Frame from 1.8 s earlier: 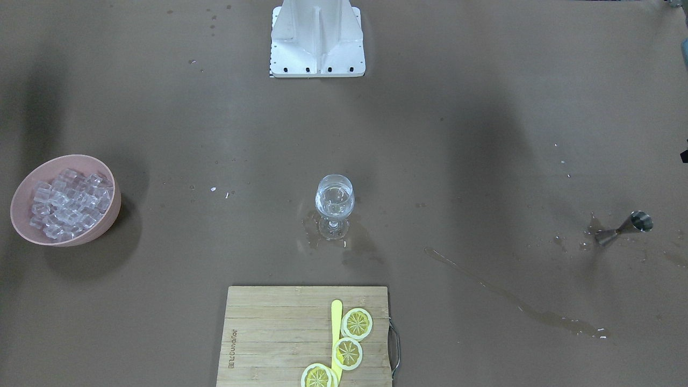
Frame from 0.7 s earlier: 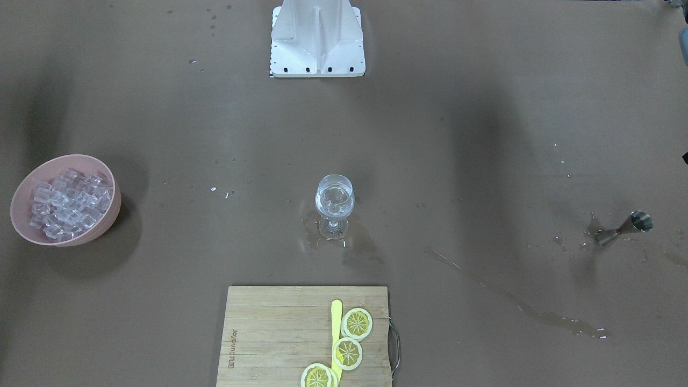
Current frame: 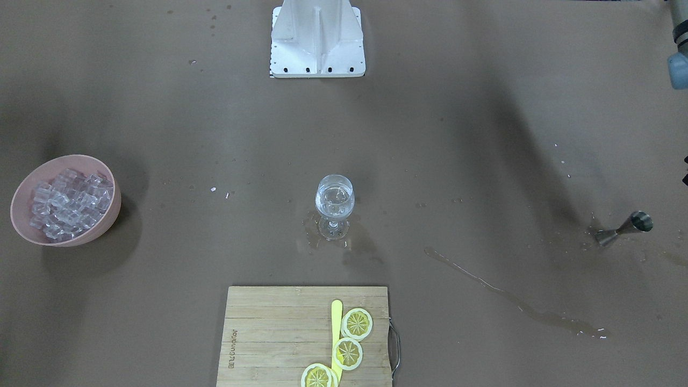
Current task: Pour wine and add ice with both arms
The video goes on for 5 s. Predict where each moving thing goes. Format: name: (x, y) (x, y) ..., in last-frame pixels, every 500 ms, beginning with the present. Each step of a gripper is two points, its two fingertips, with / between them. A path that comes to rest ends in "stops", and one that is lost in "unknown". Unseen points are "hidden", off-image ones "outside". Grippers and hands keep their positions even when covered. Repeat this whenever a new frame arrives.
robot's left gripper: outside/(686, 184) outside/(654, 202) (662, 209)/(627, 212) (644, 213)/(610, 216) (642, 221)/(608, 223) (655, 231)/(620, 234) (650, 233)/(614, 237) (635, 236)/(605, 240) (623, 240)/(603, 241) (621, 237)/(604, 238) (622, 236)/(608, 236)
robot's right gripper: outside (6, 189)/outside (30, 203)/outside (46, 213)/outside (56, 216)/(12, 210) (65, 211)/(25, 207) (64, 205)/(27, 202) (75, 206)/(41, 203) (73, 206)/(46, 204) (70, 203)/(49, 201) (69, 200)/(47, 198)

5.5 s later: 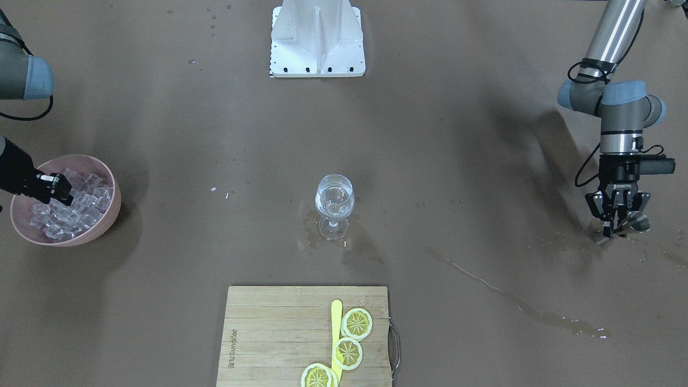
steel jigger: (621, 229) (621, 229) (621, 229) (618, 229) (615, 229) (624, 234) (620, 222) (615, 210) (581, 197) (536, 185) (491, 176)
clear ice cube: (68, 201) (68, 202) (74, 198) (91, 184) (107, 170) (161, 166) (162, 170) stops
robot's left gripper: (621, 237)/(608, 237) (622, 236)/(607, 237) (621, 237)/(608, 238) (618, 238)/(610, 238) (615, 238)/(607, 238) (621, 242)/(612, 242) (624, 238)/(613, 239) (626, 217)/(613, 219) (559, 219)/(545, 220) (539, 203)/(524, 205) (512, 187)/(498, 189)
robot's right gripper: (69, 201)/(48, 199) (70, 202)/(56, 201) (71, 200)/(60, 200) (68, 184)/(56, 183) (102, 169)/(90, 168) (169, 168)/(157, 166) (190, 173)/(177, 171) (173, 177)/(160, 175) stops

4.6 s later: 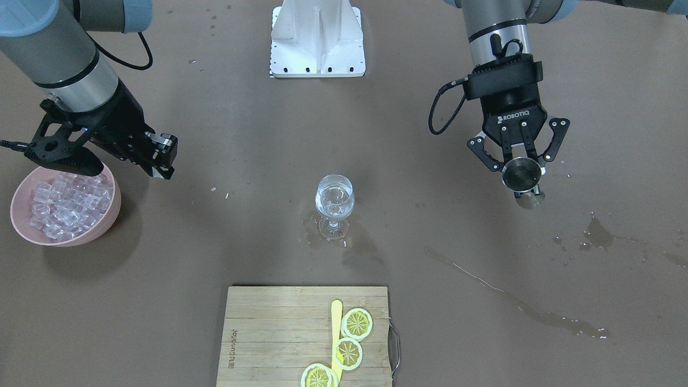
steel jigger: (525, 182) (481, 174) (419, 168) (385, 167) (385, 172) stops
robot's left gripper: (537, 197)/(522, 199) (494, 188)/(480, 189) (418, 184)/(405, 184) (392, 178)/(380, 178) (394, 189)/(383, 189) (395, 187)/(385, 188) (392, 191)/(383, 192) (384, 189)/(375, 191) (390, 185)/(381, 188) (395, 184)/(388, 187) (399, 183)/(392, 185)

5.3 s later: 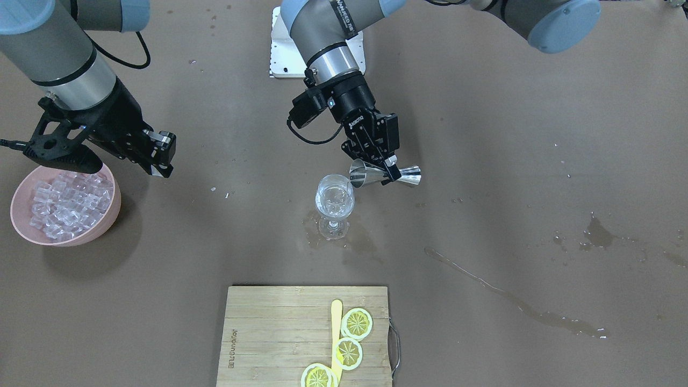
steel jigger: (384, 174) (376, 167) (395, 172) (470, 202) (526, 220) (566, 227) (589, 225) (601, 224) (612, 223) (622, 222) (633, 221)
clear ice cube: (158, 171) (158, 172) (171, 167) (211, 153) (247, 146) (274, 150) (281, 173) (297, 179) (316, 183) (335, 186) (338, 186)
robot's left gripper: (397, 181)/(390, 184) (387, 177)/(379, 180) (401, 175)/(391, 177) (483, 213)/(471, 214) (543, 229)/(531, 229) (566, 238)/(555, 238) (587, 232)/(577, 232) (609, 234)/(599, 233) (613, 233)/(603, 232) (620, 230)/(611, 229) (632, 228)/(623, 228)
robot's right gripper: (169, 174)/(156, 172) (169, 174)/(156, 172) (175, 171)/(162, 169) (216, 157)/(204, 155) (264, 142)/(252, 140) (285, 159)/(273, 156) (291, 180)/(278, 178) (302, 201)/(289, 200) (332, 204)/(319, 204) (347, 192)/(335, 192) (343, 191)/(331, 191)

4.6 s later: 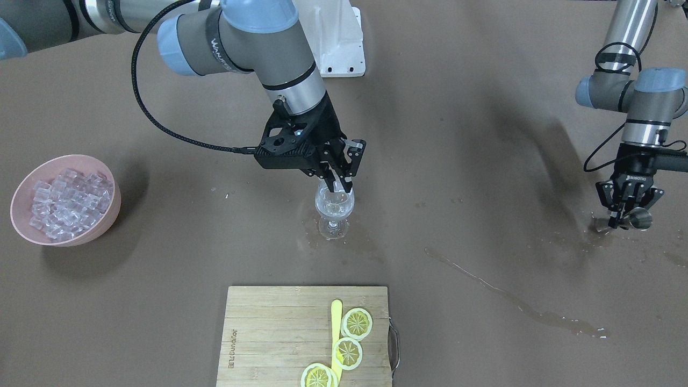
steel jigger: (625, 221) (636, 221) (642, 220) (647, 219) stops
robot's left gripper: (622, 229)/(613, 228) (634, 228)/(625, 228) (641, 227)/(633, 227) (645, 226)/(636, 226) (647, 226)/(638, 226) (647, 226)/(639, 225) (651, 224)/(637, 224) (658, 218)/(635, 218) (662, 202)/(636, 201) (660, 180)/(635, 178) (663, 165)/(640, 161)
robot's right gripper: (347, 191)/(334, 191) (343, 190)/(331, 190) (342, 189)/(329, 189) (336, 189)/(323, 189) (334, 186)/(321, 185) (334, 186)/(321, 185) (335, 186)/(318, 185) (322, 192)/(301, 191) (241, 202)/(210, 201) (149, 201)/(100, 200) (34, 188)/outside

